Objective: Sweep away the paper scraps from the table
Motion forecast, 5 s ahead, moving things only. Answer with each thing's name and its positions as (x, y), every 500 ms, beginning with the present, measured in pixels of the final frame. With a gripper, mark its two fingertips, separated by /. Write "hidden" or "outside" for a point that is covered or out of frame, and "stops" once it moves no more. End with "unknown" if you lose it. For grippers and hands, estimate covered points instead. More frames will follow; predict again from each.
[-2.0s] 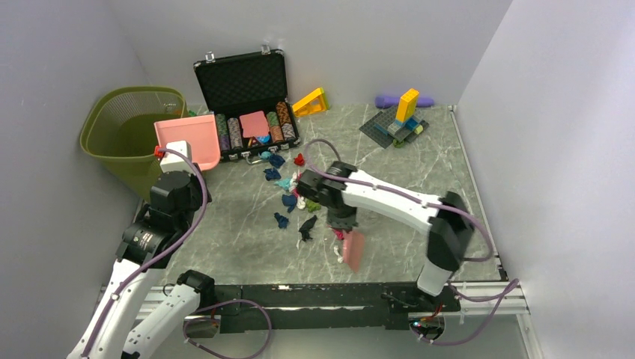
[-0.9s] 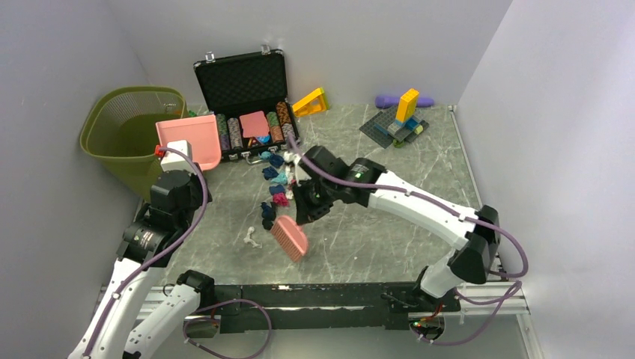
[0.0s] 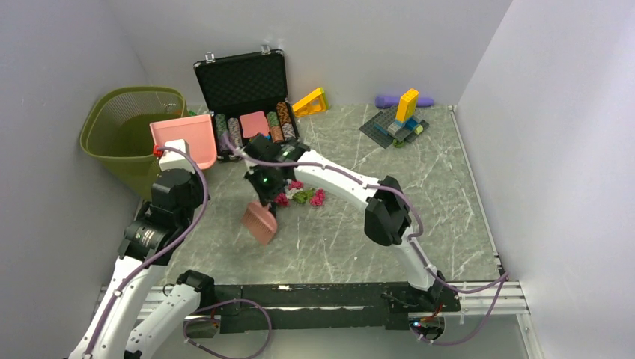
pink dustpan: (185, 145) (214, 156) (257, 201) (270, 230) (275, 223) (278, 217) (278, 204) (272, 185) (242, 148) (208, 114) (167, 99)
pink hand brush: (261, 218) (287, 180) (331, 158) (350, 164) (325, 172) (308, 182) (319, 169) (332, 158) (342, 168) (346, 173) (345, 173)
magenta paper scrap: (296, 184) (319, 174) (319, 174) (319, 174) hidden hidden hidden (304, 173) stops
large magenta paper scrap: (282, 199) (300, 183) (300, 183) (300, 184) (298, 191) (293, 201) hidden hidden (231, 120) (206, 120) (160, 142)
green paper scrap: (303, 196) (308, 194) (308, 194) (307, 195) (305, 198) (300, 206) (293, 203) (282, 187) (256, 141) (239, 106) hidden
black paper scrap: (273, 208) (294, 202) (292, 201) (292, 201) hidden (282, 220) hidden hidden hidden hidden hidden
robot's left gripper: (192, 179)/(201, 178) (214, 187)/(222, 187) (237, 226)/(245, 228) (245, 243)/(252, 246) (254, 234)/(260, 238) (255, 228)/(262, 232) (257, 218)/(264, 222) (251, 215)/(258, 218) (234, 190)/(243, 191) (196, 137)/(205, 135) (184, 123)/(185, 117)
robot's right gripper: (265, 204)/(266, 203) (291, 166)/(292, 166) (338, 147)/(340, 147) (348, 151)/(349, 151) (315, 164)/(316, 163) (293, 176)/(293, 175) (308, 166)/(309, 165) (343, 150)/(344, 149) (354, 166)/(355, 166) stops

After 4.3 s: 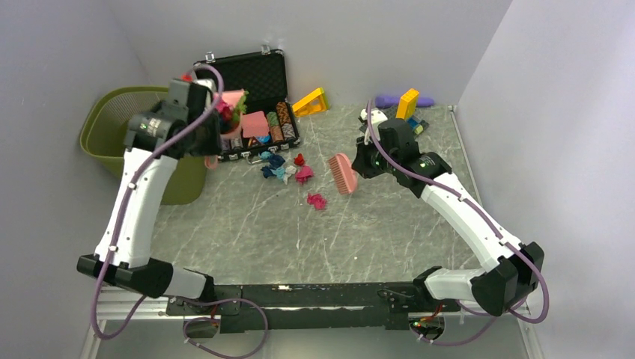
pink dustpan: (223, 119) (183, 105) (142, 90) (163, 77) (185, 65) (204, 94) (218, 139) (220, 145) (221, 147) (225, 149) (231, 158)
pink hand brush: (346, 173) (345, 173) (344, 172) (338, 166) (332, 160) (307, 156) (271, 154) (288, 172) (291, 165) (285, 155) (300, 158)
magenta paper scrap: (304, 174) (304, 174) (304, 174) (304, 174) (304, 174) (304, 174) (304, 174) (311, 179) (316, 179) stops
large magenta paper scrap: (224, 111) (178, 133) hidden hidden hidden hidden hidden hidden hidden hidden hidden
white paper scrap: (290, 172) (290, 172) (290, 172) (290, 172) (290, 172) (290, 172) (290, 172) (299, 183) (305, 184) stops
light blue paper scrap: (280, 174) (280, 174) (280, 174) (280, 174) (280, 174) (280, 174) (280, 174) (293, 186) stops
small light blue paper scrap: (265, 155) (265, 155) (265, 155) (265, 155) (265, 155) hidden hidden (285, 162) hidden hidden hidden
dark blue paper scrap: (276, 160) (276, 160) (276, 160) (276, 160) (276, 160) (276, 160) (277, 162) hidden hidden (295, 176) (295, 176)
dark blue paper scrap: (268, 172) (268, 172) (268, 172) (268, 172) (268, 172) (268, 172) (268, 172) hidden hidden (287, 185) (287, 185)
robot's left gripper: (211, 150)/(220, 149) (182, 126)/(188, 121) (165, 115)/(162, 108) (157, 104)/(152, 99) (194, 92)/(194, 88) (215, 150)/(221, 148) (223, 176)/(229, 175) (224, 177)/(230, 176) (224, 178)/(230, 178) (226, 180)/(233, 179) (230, 190)/(236, 188)
robot's right gripper: (354, 165)/(355, 165) (354, 165)/(355, 165) (353, 163)/(355, 163) (354, 164)/(355, 163) (348, 156)/(349, 156) (308, 147)/(309, 147) (279, 145)/(279, 146) (302, 170)/(303, 170) (312, 158)/(313, 159) (296, 151)/(297, 151) (313, 158)/(314, 159)

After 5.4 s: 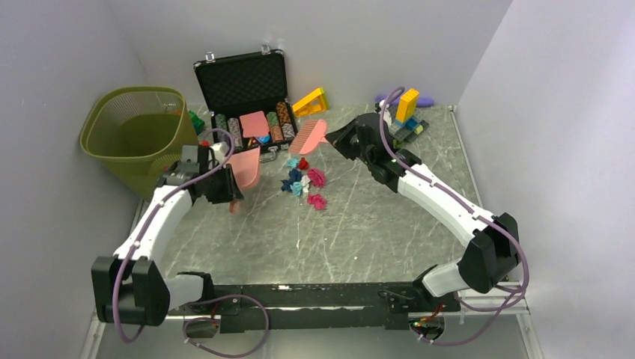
pink dustpan: (242, 173) (269, 199) (276, 211) (280, 217) (280, 214) (281, 210) (279, 197) (268, 178) (215, 133) (164, 89) (143, 86)
pink hand brush: (313, 137) (335, 137) (333, 149) (327, 162) (316, 178) (307, 190) (331, 167) (348, 153) (347, 157) (346, 161) (336, 163)
red paper scrap: (303, 164) (303, 164) (303, 163) (304, 163) hidden hidden hidden (296, 174) stops
magenta paper scrap: (316, 178) (316, 178) (316, 178) (313, 182) (304, 195) (296, 207) (302, 174) (306, 148) stops
white paper scrap: (306, 182) (306, 182) (306, 182) (306, 182) hidden hidden hidden (267, 180) (213, 130) (162, 82) hidden
light blue paper scrap: (297, 187) (297, 187) (297, 187) (294, 192) (287, 204) (281, 213) (276, 203) (264, 187) (213, 139) (165, 94) hidden
small light blue paper scrap: (292, 163) (292, 163) (292, 162) (290, 161) (283, 160) (277, 159) hidden hidden hidden (275, 162) (275, 162)
dark blue paper scrap: (295, 176) (295, 176) (295, 176) (295, 176) hidden hidden hidden hidden hidden (158, 97) hidden
dark blue paper scrap: (287, 185) (287, 185) (287, 185) (287, 185) hidden hidden hidden hidden hidden (161, 102) hidden
robot's left gripper: (236, 199)/(242, 198) (249, 220)/(256, 221) (249, 226)/(256, 228) (257, 231)/(264, 234) (259, 225)/(265, 229) (259, 222)/(265, 226) (255, 213)/(262, 216) (245, 202)/(252, 205) (204, 142)/(213, 140) (180, 120)/(182, 114) (164, 110)/(161, 106)
robot's right gripper: (329, 136)/(329, 137) (343, 134)/(345, 134) (337, 139)/(338, 139) (319, 153)/(320, 152) (300, 169)/(301, 169) (306, 175)/(306, 174) (346, 149)/(348, 149) (357, 150)/(358, 149) (358, 153)/(359, 153) (355, 156)/(357, 156) (349, 158)/(351, 158)

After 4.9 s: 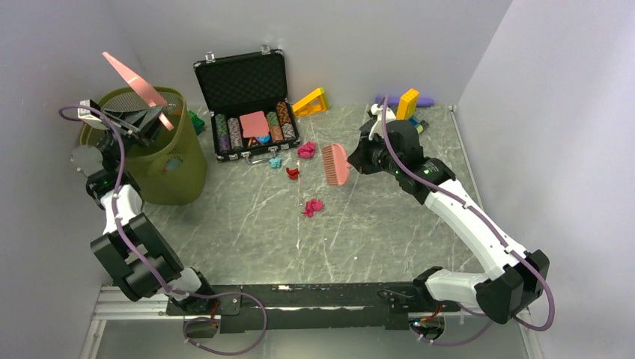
pink dustpan: (139, 86) (174, 86) (211, 97) (226, 123) (241, 148) (250, 156) (256, 160) (277, 175) (284, 204) (285, 232) (291, 228)
pink hand brush: (339, 164) (309, 160) (277, 158) (298, 155) (320, 153) (315, 144) (315, 179) (349, 163) (353, 161) (345, 170) (331, 186)
red paper scrap: (293, 173) (293, 173) (293, 173) (301, 182) (310, 191) (313, 193) (307, 204) (303, 208) stops
magenta paper scrap: (307, 150) hidden hidden hidden (307, 150) (307, 152) (320, 184) (324, 193) (323, 192) (323, 192) (320, 200)
small light blue paper scrap: (275, 162) hidden hidden hidden (311, 183) (311, 183) hidden (311, 200) stops
robot's left gripper: (166, 111)/(162, 107) (185, 103)/(183, 100) (222, 132)/(227, 131) (235, 175)/(242, 175) (239, 181)/(246, 181) (243, 185)/(250, 185) (246, 187)/(252, 187) (260, 199)/(266, 200) (261, 232)/(267, 235) (258, 246)/(264, 250) (264, 240)/(271, 244)
robot's right gripper: (350, 158)/(351, 158) (341, 157)/(342, 157) (293, 152)/(294, 153) (306, 161)/(306, 162) (334, 164)/(335, 165) (324, 132)/(325, 133) (329, 172)/(330, 173) (362, 162)/(363, 163) (366, 156)/(367, 156) (344, 159)/(345, 159) (320, 179)/(321, 178)

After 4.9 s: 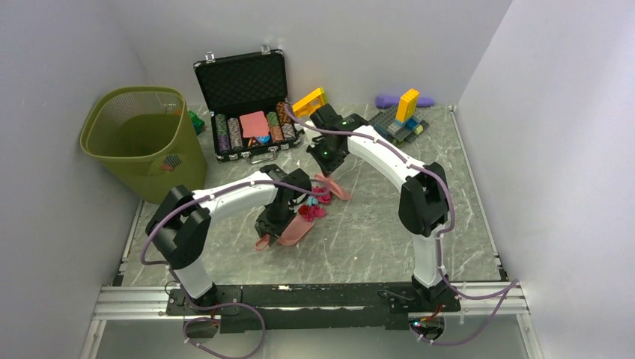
pink dustpan: (291, 229) (291, 226) (291, 215) (285, 190) (240, 117) (187, 89) (152, 84) (164, 72) (232, 114) (276, 165) (282, 177)
pink hand brush: (332, 184) (322, 196) (338, 180) (369, 149) (368, 154) (367, 156) (367, 156) (368, 156) (357, 178) (349, 184) (355, 166)
red paper scrap: (304, 210) (296, 222) (290, 220) (283, 199) (238, 129) (183, 103) hidden hidden hidden hidden hidden
small magenta paper scrap: (316, 213) (302, 224) (294, 221) (287, 198) (242, 128) hidden hidden hidden hidden hidden hidden
magenta paper scrap: (322, 196) (306, 215) (296, 217) (289, 194) (247, 123) hidden hidden hidden hidden hidden hidden
small light blue paper scrap: (312, 200) hidden hidden hidden (212, 97) (178, 97) hidden hidden hidden hidden hidden
robot's left gripper: (264, 241)/(270, 245) (265, 239)/(271, 243) (265, 228)/(271, 232) (261, 209)/(267, 213) (233, 147)/(240, 147) (188, 111)/(190, 106) (167, 110)/(164, 106) (188, 107)/(185, 102) (237, 132)/(242, 129) (264, 192)/(271, 192) (267, 200)/(274, 200)
robot's right gripper: (325, 176)/(326, 175) (312, 185)/(312, 184) (339, 165)/(340, 164) (378, 142)/(380, 142) (377, 153)/(378, 153) (377, 153)/(378, 153) (377, 153)/(379, 153) (377, 153)/(379, 153) (380, 162)/(381, 162) (361, 197)/(362, 198) (373, 142)/(390, 159)

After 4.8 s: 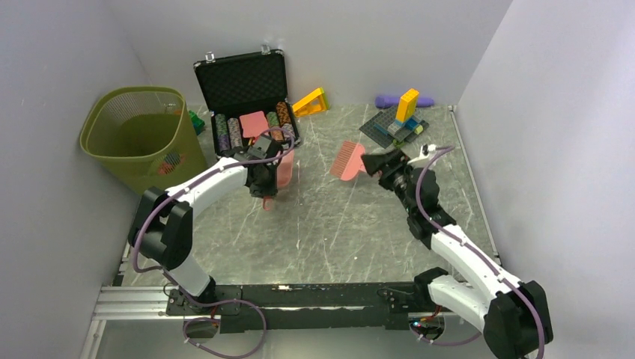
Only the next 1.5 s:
pink dustpan: (280, 173) (286, 184) stops
pink hand brush: (352, 162) (359, 173) stops
robot's left gripper: (266, 197)/(273, 196) (270, 204)/(277, 204) (262, 198)/(289, 202) (242, 204)/(270, 205)
robot's right gripper: (364, 155)/(377, 165) (387, 162)/(405, 179) (387, 169)/(409, 181) (385, 179)/(409, 185)

